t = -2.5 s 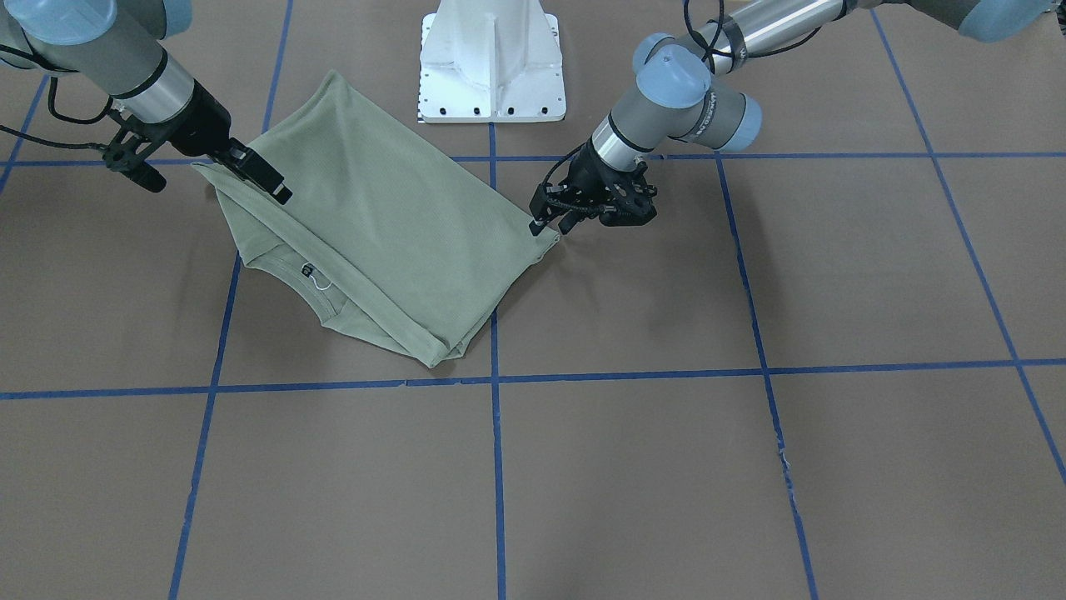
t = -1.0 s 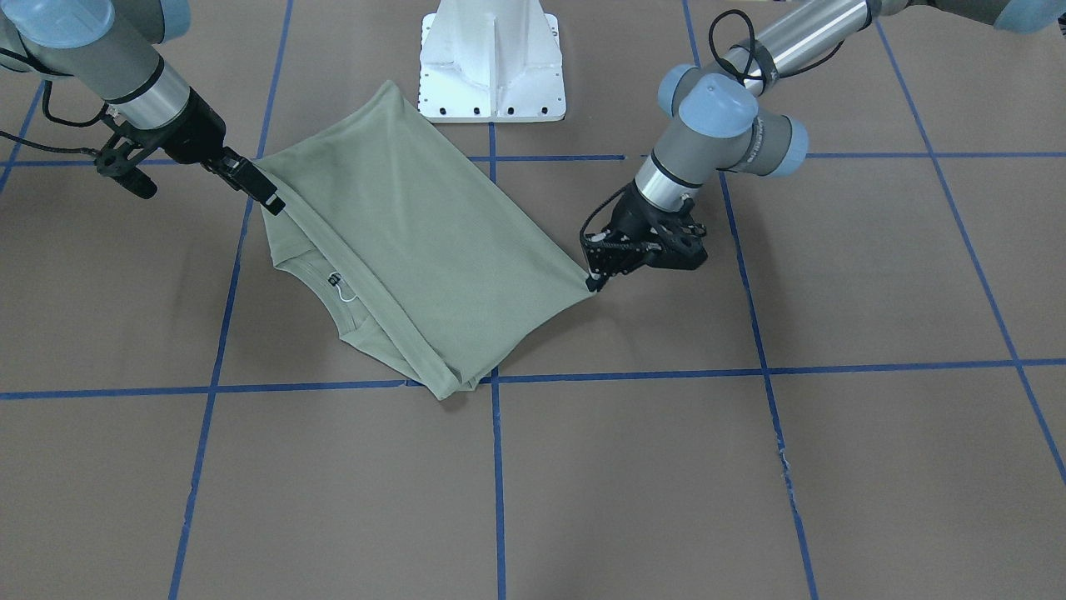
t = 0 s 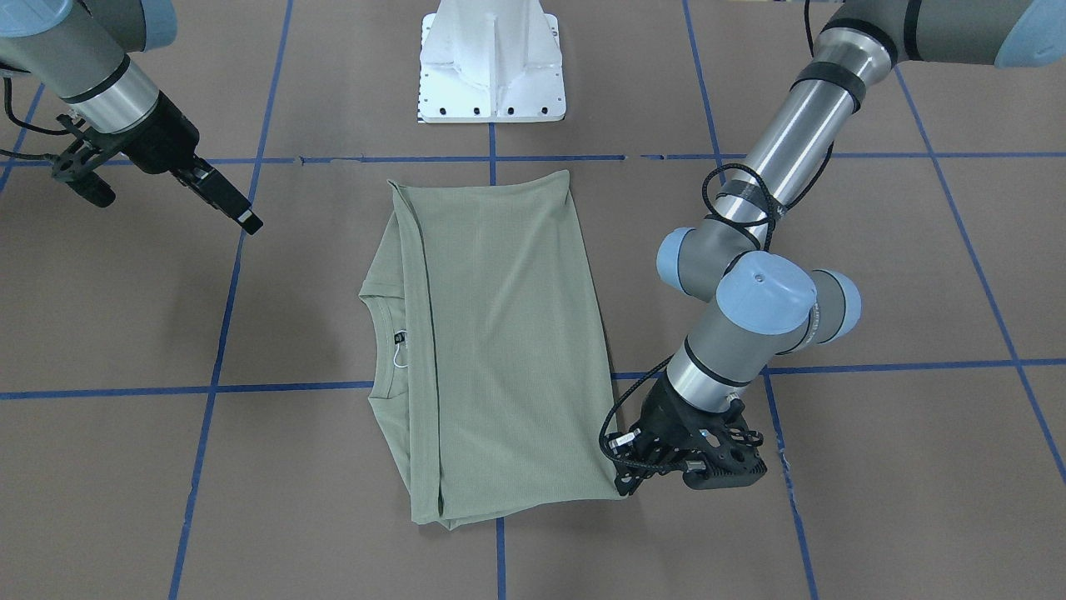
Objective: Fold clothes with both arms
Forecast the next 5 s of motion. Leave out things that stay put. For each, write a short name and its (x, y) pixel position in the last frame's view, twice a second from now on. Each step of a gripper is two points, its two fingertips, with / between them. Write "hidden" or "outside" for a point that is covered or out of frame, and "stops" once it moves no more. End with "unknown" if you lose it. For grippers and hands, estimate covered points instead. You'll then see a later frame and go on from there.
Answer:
robot's left gripper: (625, 496)/(623, 496) (645, 412)/(622, 408) (677, 363)/(640, 353) (690, 360)/(653, 351) (693, 359)/(657, 351) (694, 359)/(657, 350) (694, 359)/(657, 350) (694, 359)/(656, 350) (687, 352)/(649, 342) (694, 345)/(657, 335) (715, 328)/(679, 318)
robot's right gripper: (263, 237)/(232, 214) (317, 256)/(278, 234) (398, 229)/(340, 222) (414, 222)/(357, 227) (413, 224)/(359, 231) (422, 222)/(369, 231) (426, 219)/(374, 228) (393, 225)/(339, 234) (314, 221)/(258, 232) (348, 228)/(291, 241) (400, 257)/(342, 268)

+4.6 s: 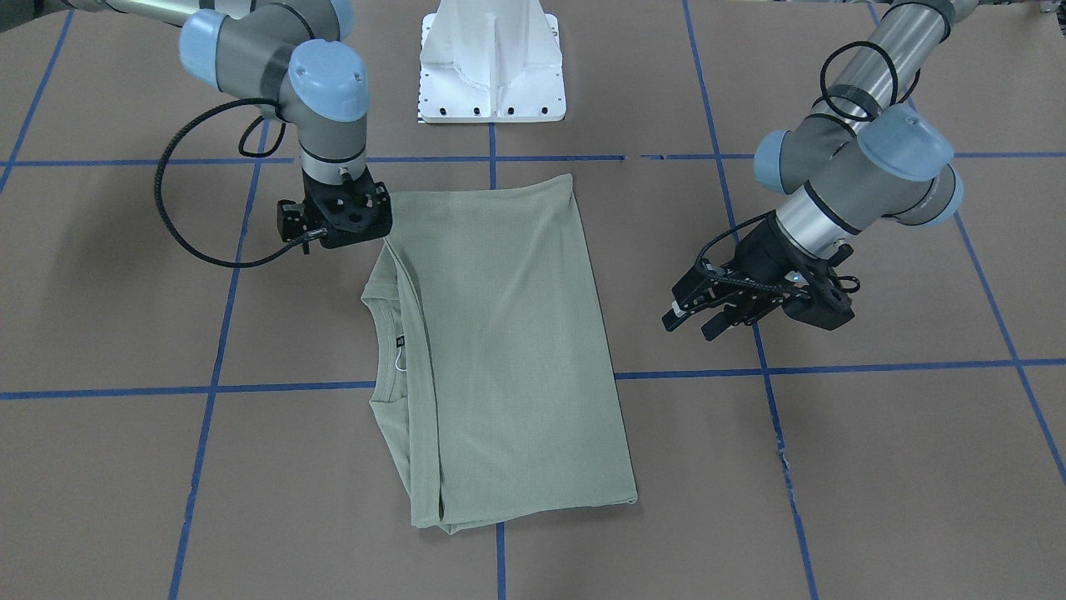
green T-shirt: (498, 355) (498, 355) (498, 355) (498, 355) (498, 355) (498, 355) (493, 360) (482, 371) (478, 374) stops
robot's left gripper: (702, 337)/(666, 327) (717, 327)/(680, 317) (722, 326)/(685, 317) (722, 325)/(685, 316) (719, 320)/(682, 310) (717, 319)/(680, 308) (719, 320)/(682, 309) (718, 317)/(681, 305) (713, 307)/(675, 293) stops
robot's right gripper: (368, 237)/(311, 250) (408, 265)/(351, 277) (417, 289)/(361, 300) (376, 319)/(316, 330) (338, 329)/(275, 342) (417, 372)/(355, 381) (426, 407)/(364, 414) (345, 444)/(277, 454) (303, 448)/(233, 460) (368, 355)/(305, 351) (413, 252)/(365, 237)

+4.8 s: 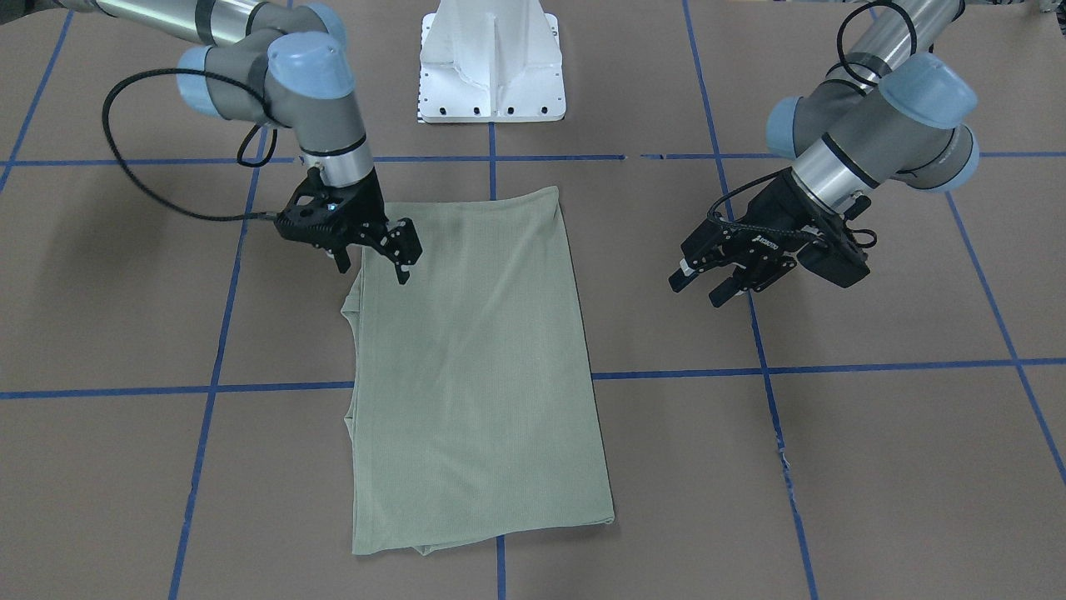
robot's left gripper: (710, 303)/(673, 288) (712, 304)/(675, 289) (715, 303)/(678, 289) (716, 302)/(679, 288) (715, 302)/(678, 287) (715, 301)/(678, 286) (716, 301)/(679, 286) (708, 294)/(673, 282) (625, 219)/(594, 215) (576, 188)/(545, 189) (565, 198)/(537, 201)
robot's right gripper: (403, 281)/(349, 271) (420, 232)/(377, 213) (423, 230)/(381, 210) (420, 233)/(379, 212) (413, 233)/(381, 216) (409, 229)/(390, 219) (401, 227)/(399, 226) (403, 220)/(401, 219) (407, 205)/(405, 203) stops

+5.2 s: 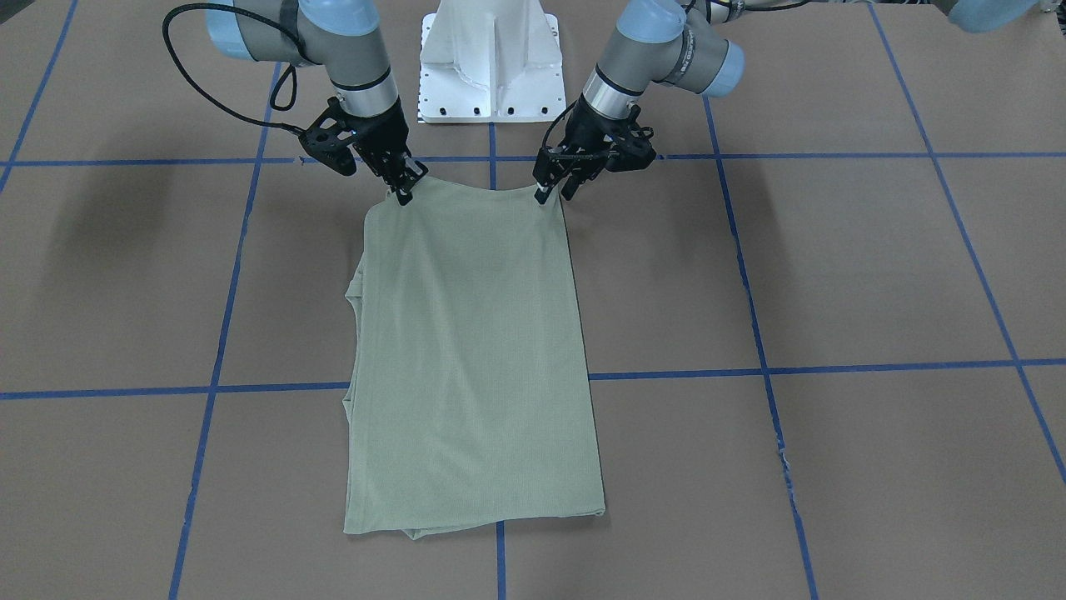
robot's left gripper: (563, 200)/(538, 203) (551, 202)/(550, 202) (552, 199)/(552, 199) (564, 192)/(545, 195) (560, 186)/(543, 189) (552, 181)/(542, 183) (547, 179)/(547, 179) (549, 174)/(549, 174) (564, 176)/(541, 180) (564, 181)/(543, 185) (551, 183)/(546, 184)

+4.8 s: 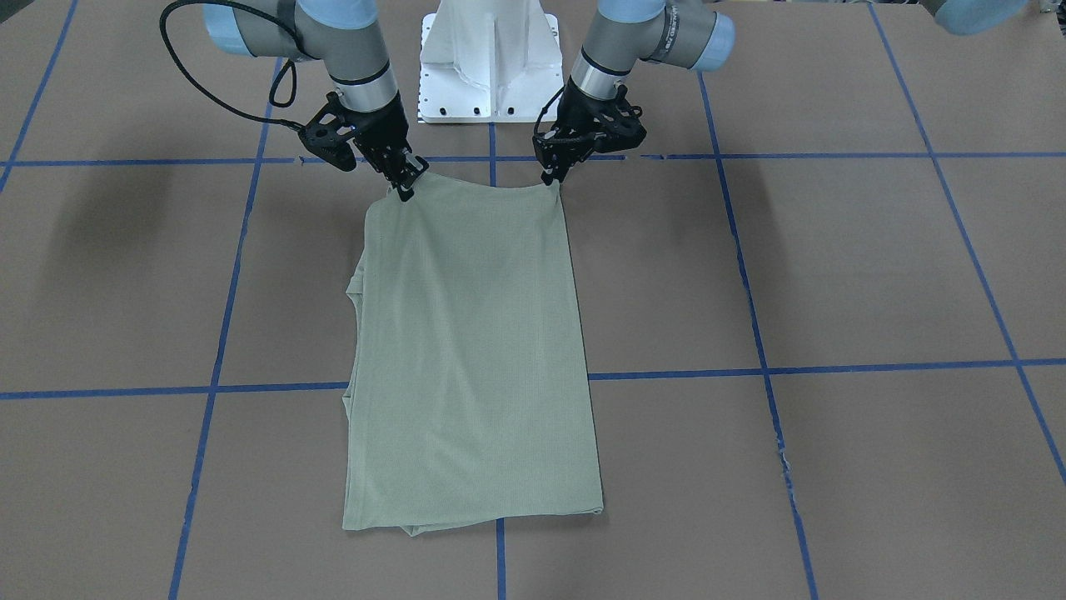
green T-shirt: (470, 360) (462, 324) (455, 288) (448, 257) (446, 274) (444, 292) (442, 311) (439, 318) stops
robot's left gripper: (559, 182)/(542, 185) (549, 186)/(548, 186) (547, 163)/(546, 163) (540, 87)/(540, 87) (523, 118)/(522, 119) (534, 234)/(533, 234) (539, 299)/(538, 299) (559, 360)/(557, 360) (606, 393)/(571, 396) (680, 381)/(643, 377) (842, 335)/(803, 322)
robot's right gripper: (407, 198)/(405, 197) (407, 198)/(405, 197) (408, 179)/(406, 177) (395, 99)/(393, 97) (385, 137)/(383, 136) (385, 237)/(382, 235) (370, 304)/(368, 302) (365, 386)/(352, 374) (287, 460)/(233, 437) (135, 465)/(74, 447) outside

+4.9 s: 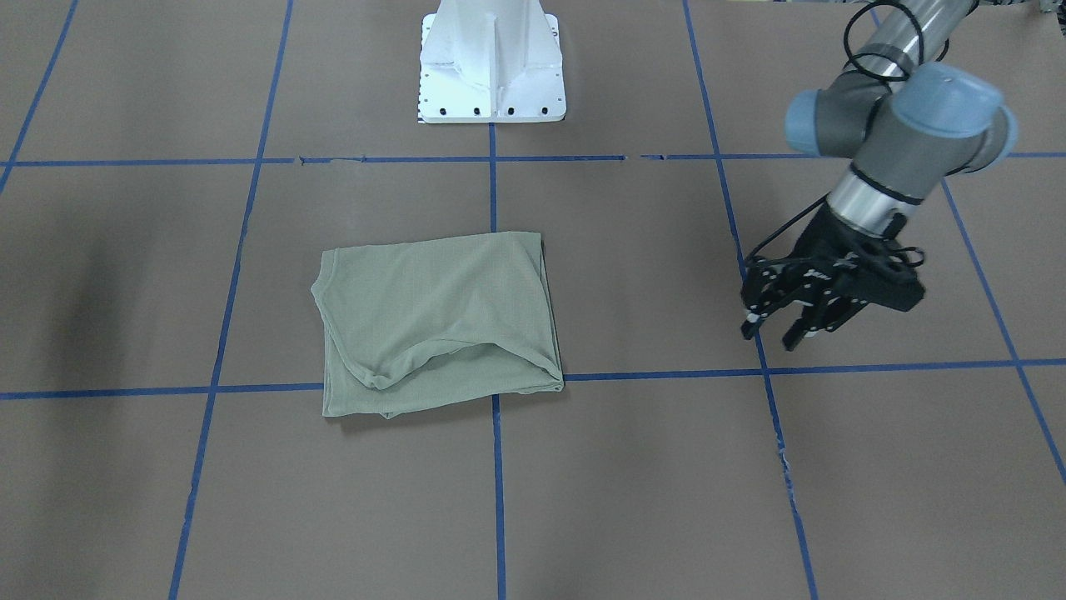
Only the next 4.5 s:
robot's left gripper: (815, 340)/(776, 328) (1021, 303)/(977, 287) outside/(1060, 272) outside outside outside outside stops

